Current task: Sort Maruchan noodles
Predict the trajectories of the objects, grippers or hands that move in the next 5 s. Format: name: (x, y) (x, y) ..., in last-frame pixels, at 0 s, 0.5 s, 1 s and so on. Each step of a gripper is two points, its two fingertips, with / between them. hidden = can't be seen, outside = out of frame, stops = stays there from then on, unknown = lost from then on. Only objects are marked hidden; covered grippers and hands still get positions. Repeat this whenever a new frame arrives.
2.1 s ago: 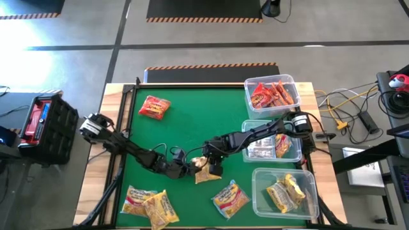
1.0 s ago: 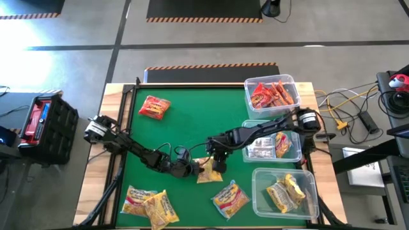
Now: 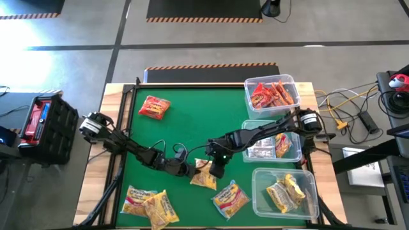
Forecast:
yellow noodle packet: (204, 174) (204, 175) (206, 174) (206, 173) (205, 173) (205, 174) (204, 174) (204, 173) (206, 170) (207, 170) (207, 165)
robot's left gripper: (198, 171)/(201, 172) (196, 173)/(200, 175) (193, 170)/(197, 172) (196, 170)/(200, 170) (201, 170)/(207, 171) (200, 171)/(205, 171) (201, 171)/(204, 171) (201, 170)/(204, 171) (202, 165)/(204, 169) (203, 166)/(204, 170) (207, 159)/(207, 164)
robot's right gripper: (214, 168)/(214, 168) (213, 173)/(213, 173) (215, 174)/(215, 174) (214, 173)/(214, 173) (214, 173)/(214, 173) (212, 172)/(212, 172) (221, 163)/(222, 161) (231, 161)/(233, 156) (220, 162)/(221, 157) (212, 160)/(212, 153) (210, 165)/(209, 159)

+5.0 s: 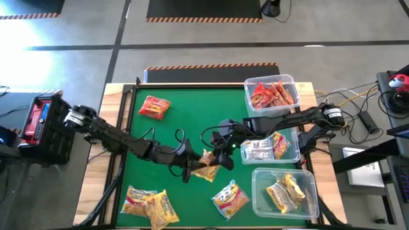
yellow noodle packet: (207, 165) (213, 163) (219, 161) (232, 165) (257, 178) (281, 192) (277, 191) (273, 190) stops
yellow noodle packet: (160, 210) (160, 210) (160, 210) (160, 210) (160, 210) (160, 210) (160, 210) (160, 210) (160, 210) (160, 210) (166, 202)
robot's left gripper: (207, 159)/(207, 164) (207, 157)/(208, 163) (199, 152)/(201, 160) (196, 149)/(198, 157) (196, 146)/(199, 153) (196, 145)/(199, 152) (196, 145)/(199, 152) (193, 145)/(197, 151) (171, 172)/(178, 176) (143, 217)/(152, 218) (153, 208)/(162, 208)
robot's right gripper: (210, 165)/(209, 159) (209, 165)/(209, 162) (216, 161)/(216, 160) (239, 165)/(240, 165) (270, 182)/(271, 182) (283, 190)/(284, 189) (286, 195)/(289, 190) (258, 169)/(260, 163) (236, 144)/(236, 138) (221, 152)/(220, 146) (221, 152)/(220, 146)

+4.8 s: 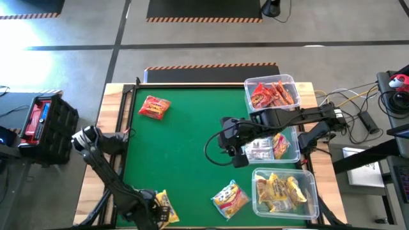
yellow noodle packet: (160, 210) (173, 191) (186, 172) (194, 161) (194, 161) (193, 161) (193, 161) (193, 161) (197, 159) (195, 160) (193, 160)
robot's left gripper: (148, 217)/(157, 218) (169, 184)/(177, 185) (184, 159)/(192, 161) (176, 158)/(183, 161) (181, 160)/(186, 160) (178, 163)/(183, 164) (178, 162)/(183, 162) (177, 163)/(182, 165) (181, 160)/(185, 162) (183, 159)/(187, 161) (184, 156)/(190, 158)
robot's right gripper: (221, 152)/(220, 146) (223, 152)/(222, 146) (215, 155)/(215, 149) (206, 149)/(208, 145) (204, 148)/(205, 145) (200, 154)/(202, 151) (200, 158)/(202, 155) (202, 160)/(204, 157) stops

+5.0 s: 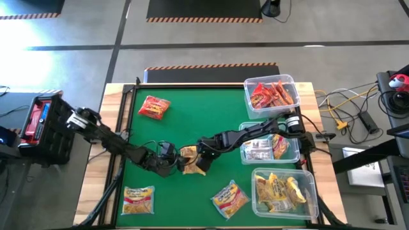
yellow noodle packet: (193, 160) (193, 160) (193, 161) (190, 161) (187, 164) (185, 167) (185, 169) (188, 165) (190, 160) (192, 155) (193, 168)
robot's left gripper: (184, 156)/(190, 158) (189, 157)/(194, 159) (191, 158)/(194, 159) (189, 156)/(191, 158) (185, 162)/(185, 165) (185, 162)/(186, 165) (186, 164)/(186, 167) (189, 159)/(189, 162) (193, 151)/(193, 155) (194, 147)/(194, 151) (195, 142)/(195, 147)
robot's right gripper: (204, 158)/(206, 156) (203, 158)/(205, 156) (206, 153)/(208, 150) (209, 147)/(211, 144) (206, 148)/(207, 146) (199, 146)/(200, 143) (198, 151)/(199, 146) (197, 154)/(197, 148) (195, 154)/(193, 147) (195, 155)/(193, 149) (195, 154)/(194, 152)

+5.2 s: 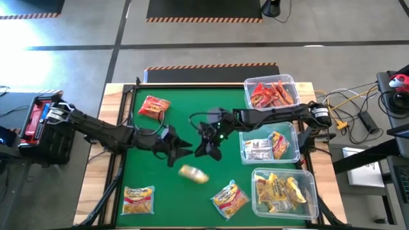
yellow noodle packet: (194, 174) (190, 178) (186, 183) (186, 186) (192, 182) (198, 178) (200, 176) (202, 174) (202, 170) stops
robot's left gripper: (193, 145)/(194, 150) (176, 154)/(179, 160) (166, 180)/(170, 183) (168, 186)/(173, 188) (184, 183)/(189, 184) (189, 175)/(193, 176) (190, 176)/(193, 178) (190, 172)/(193, 174) (192, 172)/(196, 174) (192, 172)/(195, 174) (189, 169)/(193, 171)
robot's right gripper: (196, 156)/(195, 153) (201, 158)/(201, 157) (199, 168)/(199, 166) (192, 181)/(192, 179) (194, 187)/(194, 185) (207, 188)/(207, 186) (209, 180)/(209, 178) (211, 178)/(210, 176) (211, 175)/(211, 172) (213, 166)/(214, 164) (212, 163)/(212, 162)

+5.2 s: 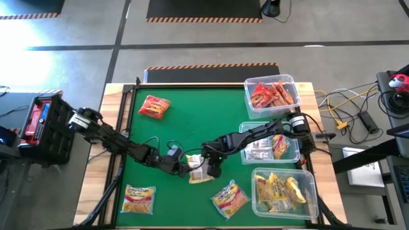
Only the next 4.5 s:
yellow noodle packet: (200, 168) (199, 168) (197, 166) (195, 164) (195, 164) (196, 164) (197, 164) (197, 164) (200, 162) (204, 159)
robot's left gripper: (189, 167)/(193, 169) (185, 169)/(189, 171) (183, 164)/(187, 166) (181, 162)/(186, 165) (181, 159)/(188, 161) (188, 161)/(194, 162) (193, 161)/(198, 162) (195, 162)/(197, 162) (196, 161)/(198, 161) (203, 157)/(203, 159)
robot's right gripper: (212, 163)/(212, 162) (211, 163)/(212, 162) (209, 160)/(209, 159) (207, 159)/(207, 158) (207, 160)/(207, 158) (207, 160)/(207, 158) (202, 159)/(203, 158) (207, 157)/(207, 155) (215, 153)/(216, 150) (222, 161)/(223, 157)

